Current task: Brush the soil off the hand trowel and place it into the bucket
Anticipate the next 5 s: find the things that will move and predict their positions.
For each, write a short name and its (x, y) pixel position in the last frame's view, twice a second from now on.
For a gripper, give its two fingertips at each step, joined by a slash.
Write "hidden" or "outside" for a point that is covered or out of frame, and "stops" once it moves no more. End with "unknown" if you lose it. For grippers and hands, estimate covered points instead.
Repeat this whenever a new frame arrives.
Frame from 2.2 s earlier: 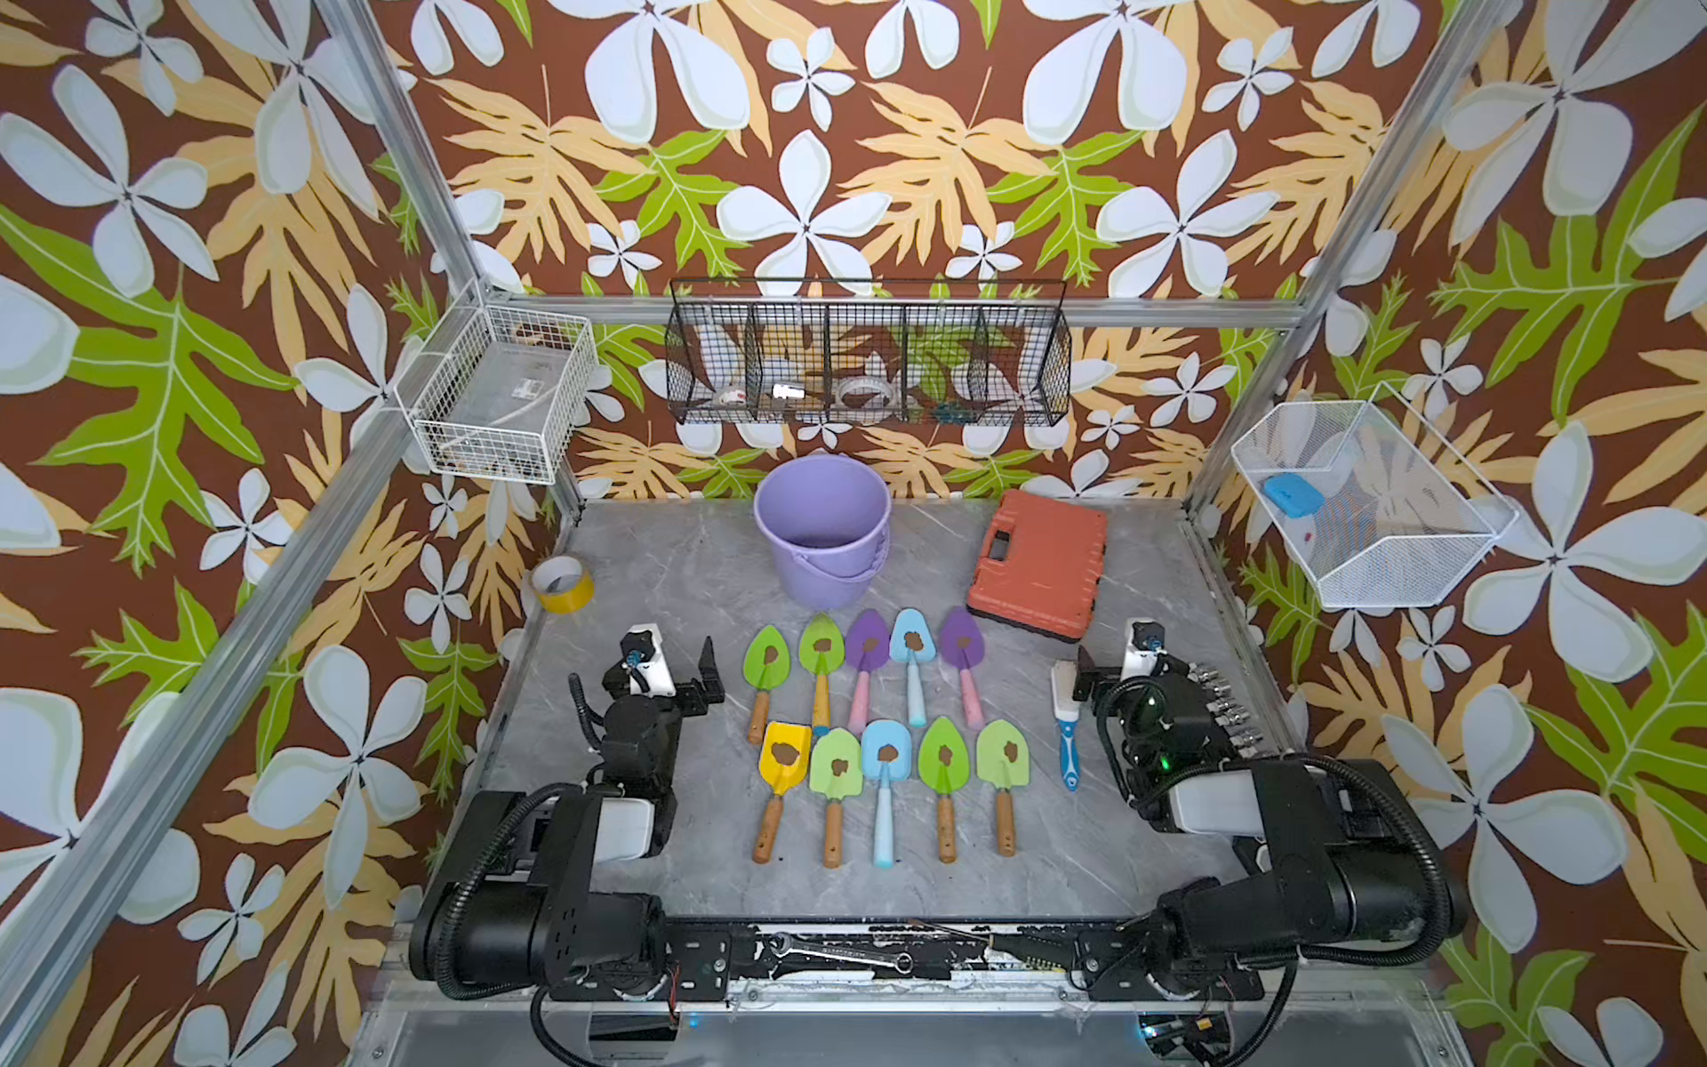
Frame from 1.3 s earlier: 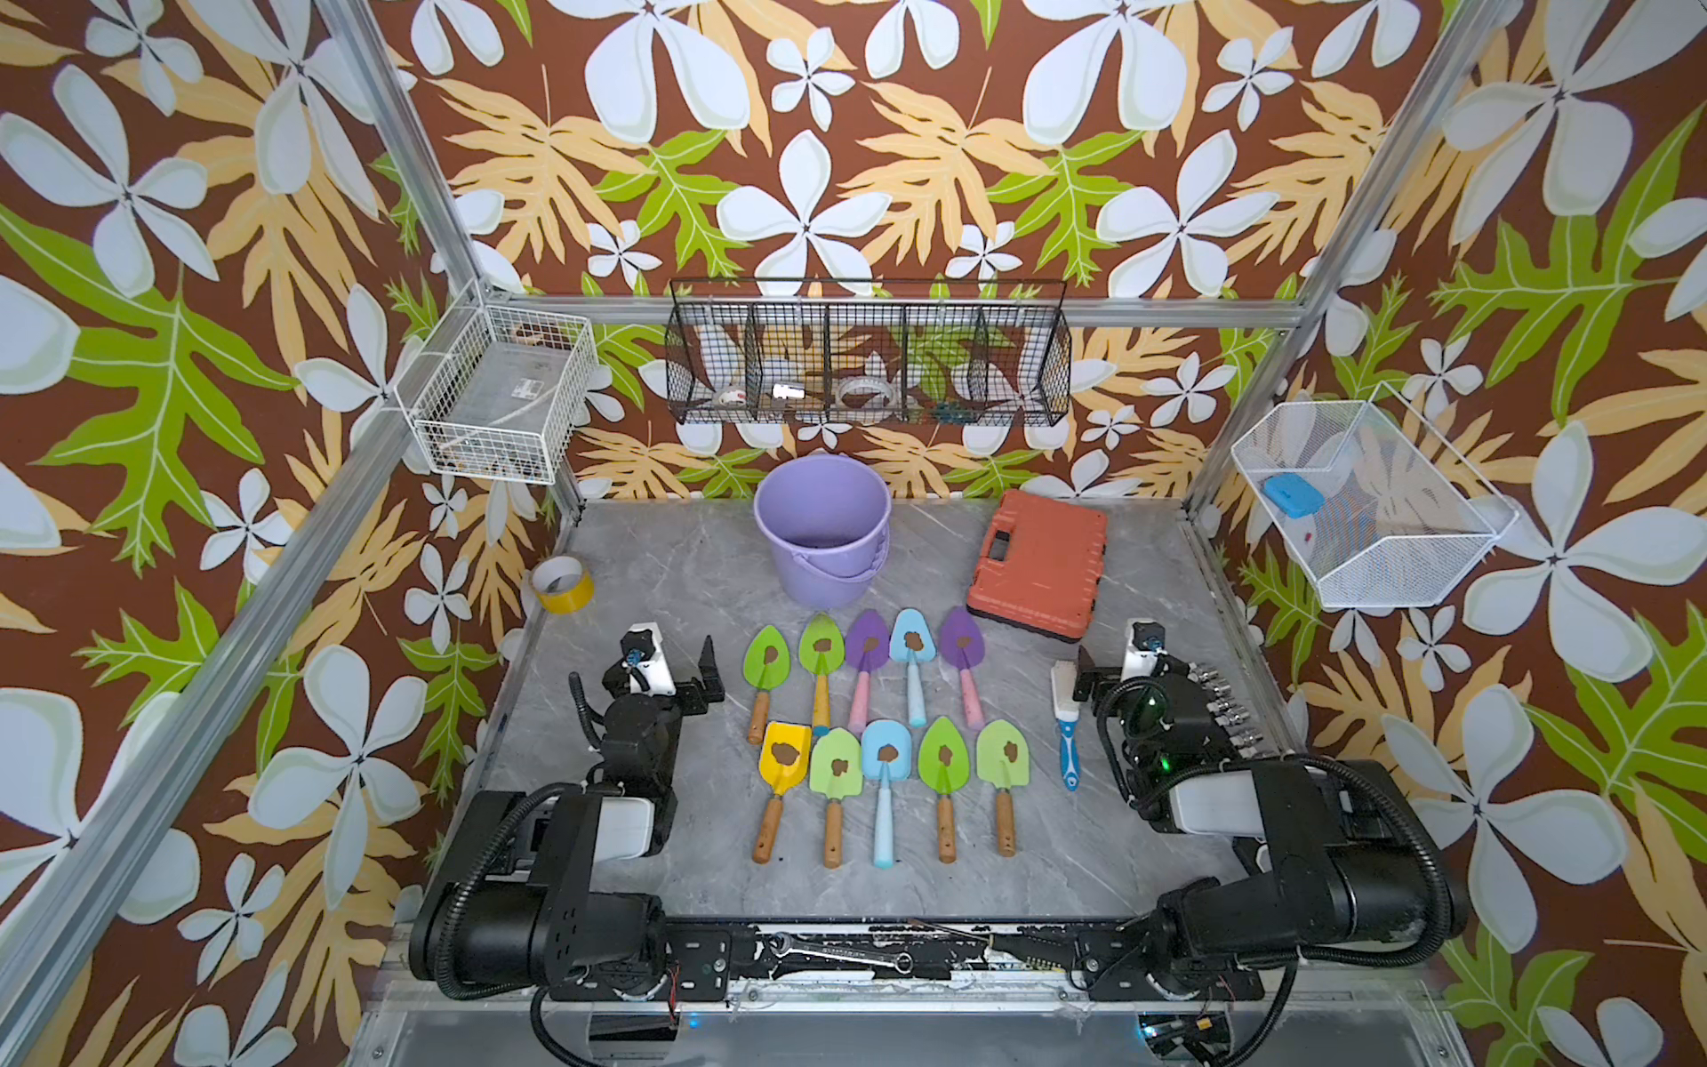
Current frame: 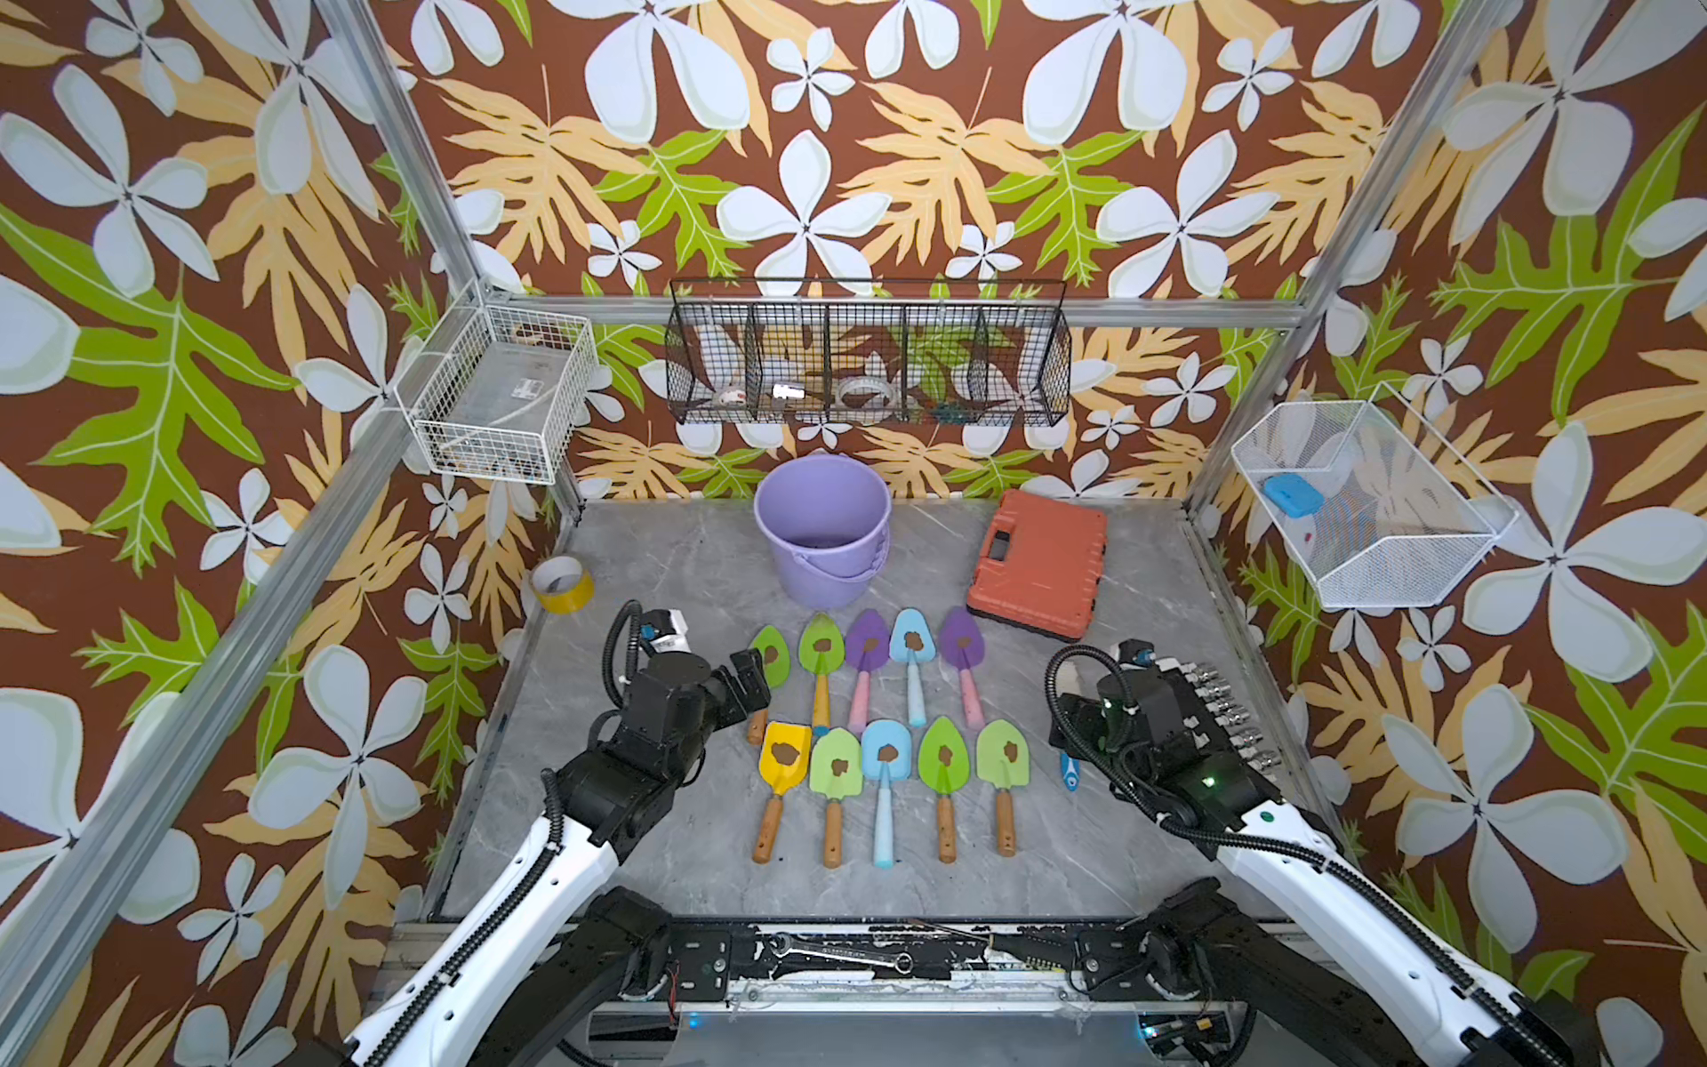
white brush with blue handle: (1067, 723) (1067, 723) (1067, 723) (1067, 723) (1066, 719) (1063, 710) (1042, 698) (953, 676) (915, 687) (896, 691) (896, 696)
robot's left gripper: (692, 678)/(756, 654) (718, 702)/(785, 689) (774, 710)/(840, 714) (798, 706)/(856, 709) (794, 710)/(851, 712) (797, 710)/(853, 711) (813, 695)/(865, 692) (879, 660)/(921, 655) (888, 672)/(930, 664) (893, 673)/(926, 662) (909, 670)/(918, 666)
robot's right gripper: (1056, 704)/(1110, 717) (1044, 722)/(1090, 732) (1060, 730)/(1093, 740) (1056, 729)/(1080, 735) (1060, 724)/(1077, 728) (1065, 720)/(1069, 721) (1048, 701)/(1052, 702) (949, 687)/(953, 687) (907, 698)/(910, 697) (897, 705)/(901, 703) (901, 711)/(905, 709)

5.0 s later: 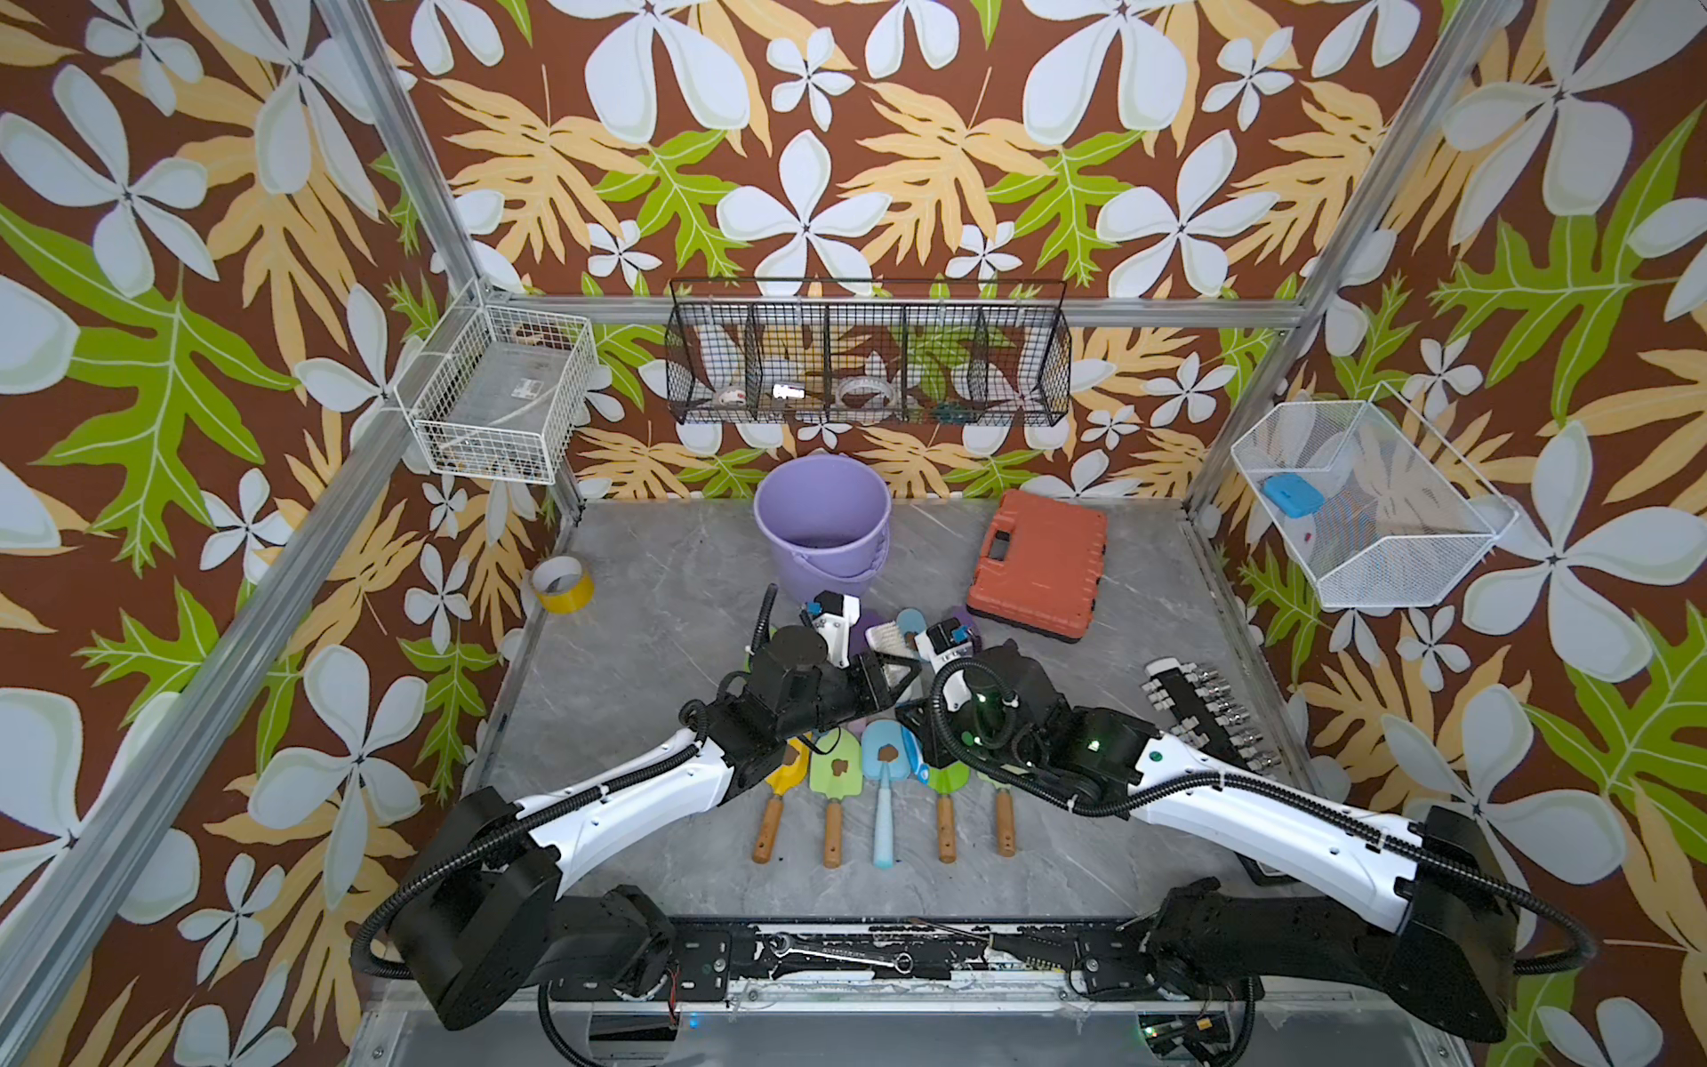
white brush with blue handle: (896, 696) (900, 697) (901, 685) (903, 672) (909, 656) (878, 672) (878, 675) (878, 678) (890, 670) stops
robot's left gripper: (909, 670)/(918, 666) (900, 668)/(905, 664) (916, 651)/(917, 647) (908, 646)/(916, 630) (865, 660)/(901, 640) (884, 654)/(899, 646) (889, 657)/(901, 650) (888, 659)/(897, 651) (905, 645)/(909, 639) (905, 644)/(907, 638) (886, 645)/(888, 637)
robot's right gripper: (901, 711)/(905, 709) (926, 692)/(946, 688) (906, 706)/(915, 701) (906, 696)/(908, 695) (913, 689)/(918, 688) (892, 702)/(897, 700) (897, 707)/(902, 705) (909, 699)/(933, 691) (904, 697)/(916, 692) (898, 686)/(904, 684) (888, 684)/(893, 684)

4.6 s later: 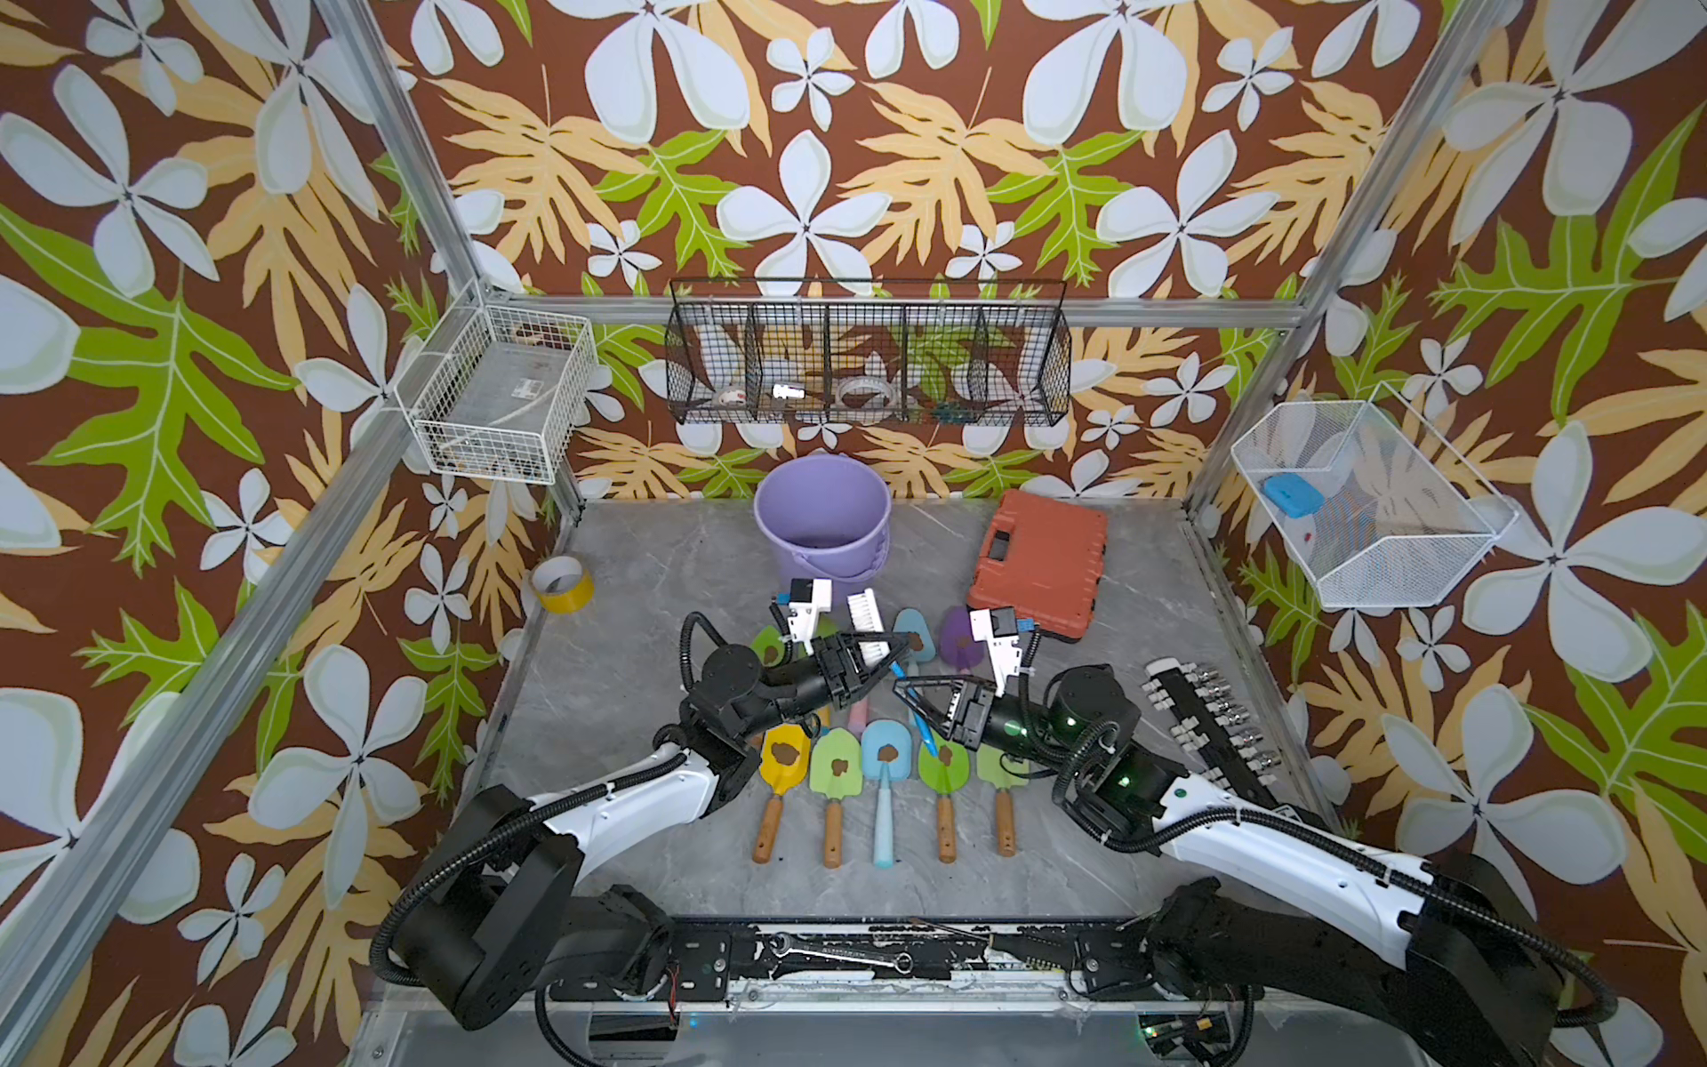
white brush with blue handle: (891, 667) (876, 662) (865, 659) (854, 661) (843, 662) (836, 664) (861, 658) (890, 660) (899, 672) stops
robot's left gripper: (904, 644)/(906, 637) (883, 643)/(885, 635) (877, 640)/(878, 631) (865, 639)/(866, 630) (854, 640)/(855, 631) (846, 643)/(848, 634) (841, 642)/(848, 625) (729, 674)/(789, 645) (739, 706)/(780, 694) (748, 713)/(786, 704) (754, 709)/(773, 704)
robot's right gripper: (896, 685)/(902, 684) (886, 684)/(891, 683) (874, 693)/(880, 692) (858, 689)/(863, 688) (849, 690)/(853, 690) (842, 692)/(845, 692) (847, 690)/(850, 690) (894, 679)/(904, 679) (903, 692)/(915, 691) stops

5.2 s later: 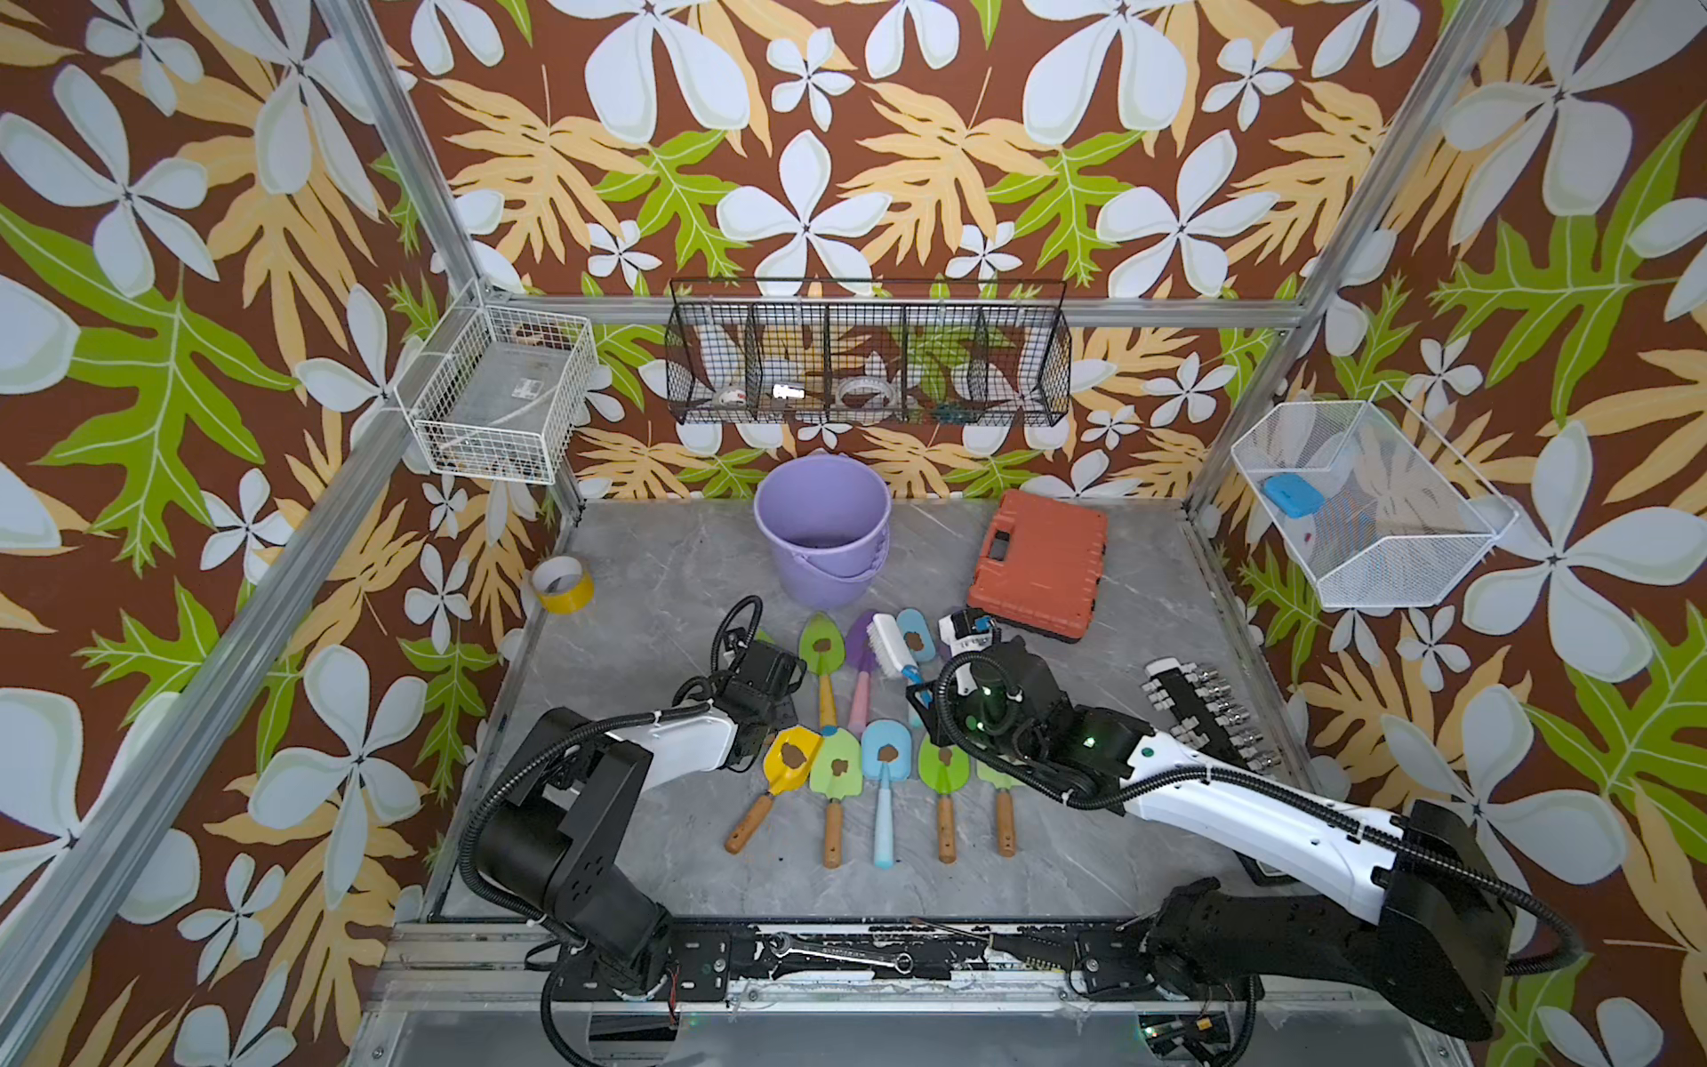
white brush with blue handle: (909, 675) (906, 664) (900, 679) (865, 713) (855, 692) (853, 681) (873, 686) (889, 689) (890, 679) (887, 684) (894, 662)
pointed green trowel with wooden handle: hidden hidden (795, 710) (804, 713) (811, 703) stops
robot's left gripper: (757, 709)/(771, 705) (748, 693)/(762, 689) (783, 725)/(798, 725) (787, 739)/(802, 741) (785, 732)/(801, 735) (781, 727)/(796, 731) (779, 730)/(794, 735) (786, 719)/(800, 726) (790, 727)/(805, 735) stops
robot's right gripper: (909, 692)/(920, 690) (907, 674)/(919, 672) (915, 686)/(927, 680) (867, 736)/(878, 726) (851, 724)/(862, 715) (848, 710)/(859, 700) (881, 700)/(892, 692) (865, 735)/(875, 725) (881, 698)/(892, 690) (875, 730)/(886, 722) (893, 680)/(905, 674)

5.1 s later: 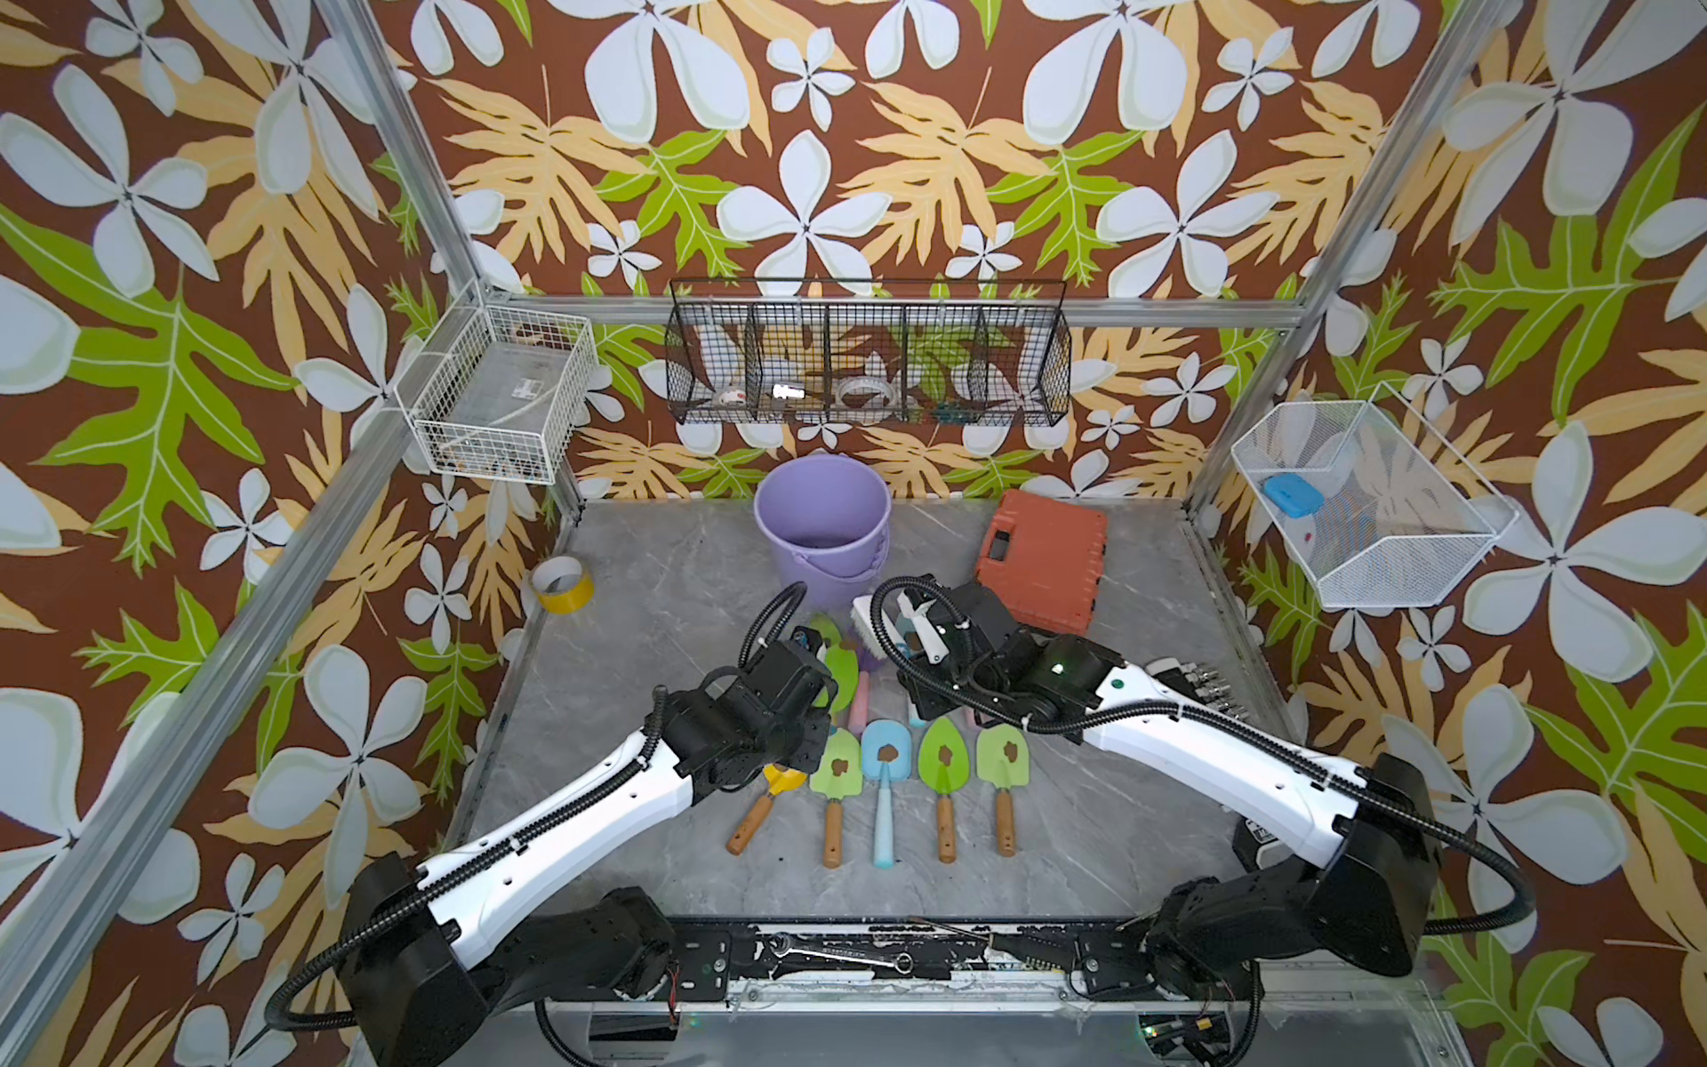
white brush with blue handle: (896, 656) (894, 661) (891, 666) (914, 649) (916, 645) (893, 661) (878, 674) (874, 675) (876, 665) (866, 659) (855, 666)
pointed green trowel with wooden handle: (822, 702) (815, 699) (809, 697) (820, 667) (835, 665) (821, 658) (807, 654) (800, 651) (797, 640) (789, 640) (788, 653)
robot's left gripper: (800, 724)/(815, 729) (800, 725)/(815, 730) (791, 726)/(806, 731) (823, 693)/(831, 691) (834, 684)/(835, 680) (825, 675)/(826, 669) (808, 671)/(810, 665) (802, 673)/(805, 667) (799, 634)/(804, 628) (773, 671)/(789, 672) (772, 683)/(788, 687)
robot's right gripper: (899, 677)/(911, 672) (850, 718)/(861, 712) (893, 696)/(904, 691) (910, 673)/(921, 671) (919, 671)/(929, 671) (894, 687)/(903, 686) (873, 728)/(883, 725) (867, 694)/(878, 693) (885, 694)/(896, 693) (870, 681)/(882, 676) (859, 690)/(870, 685)

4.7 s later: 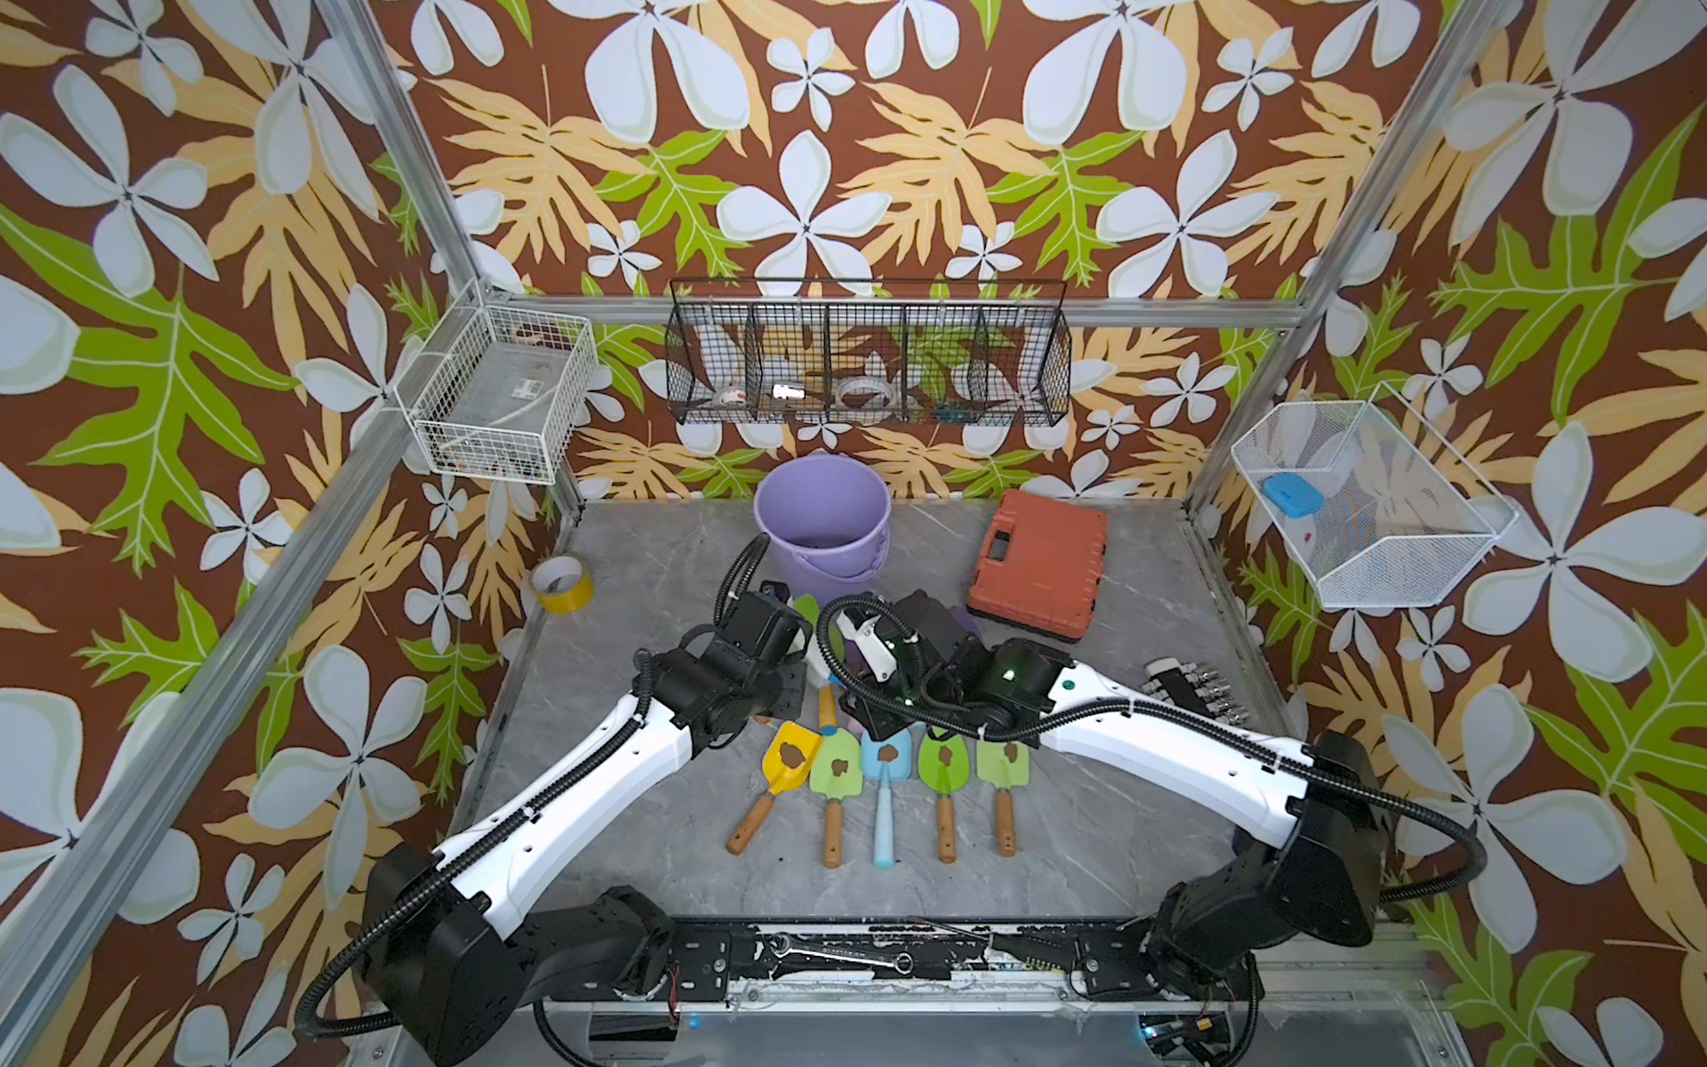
white brush with blue handle: (840, 688) (864, 651) (891, 636) (917, 622) (929, 617) (930, 620) (925, 635) (893, 698) (877, 731) (871, 730) (865, 721)
pointed green trowel with wooden handle: (787, 648) (789, 656) (796, 597) (803, 538) hidden hidden hidden (822, 547) stops
robot's left gripper: (775, 676)/(790, 679) (772, 686)/(787, 690) (777, 685)/(792, 689) (789, 574)/(805, 576) (815, 516)/(830, 516) (811, 499)/(846, 497) (782, 543)/(815, 541) (764, 715)/(800, 716) (778, 751)/(818, 751) (834, 731)/(882, 718) (852, 723)/(869, 715)
robot's right gripper: (844, 702)/(855, 696) (869, 675)/(880, 670) (850, 696)/(861, 690) (920, 638)/(931, 635) (926, 642)/(938, 639) (932, 643)/(944, 641) (928, 659)/(939, 656) (892, 733)/(903, 728) (887, 767)/(898, 762) (865, 764)/(876, 758) (864, 762)/(876, 756)

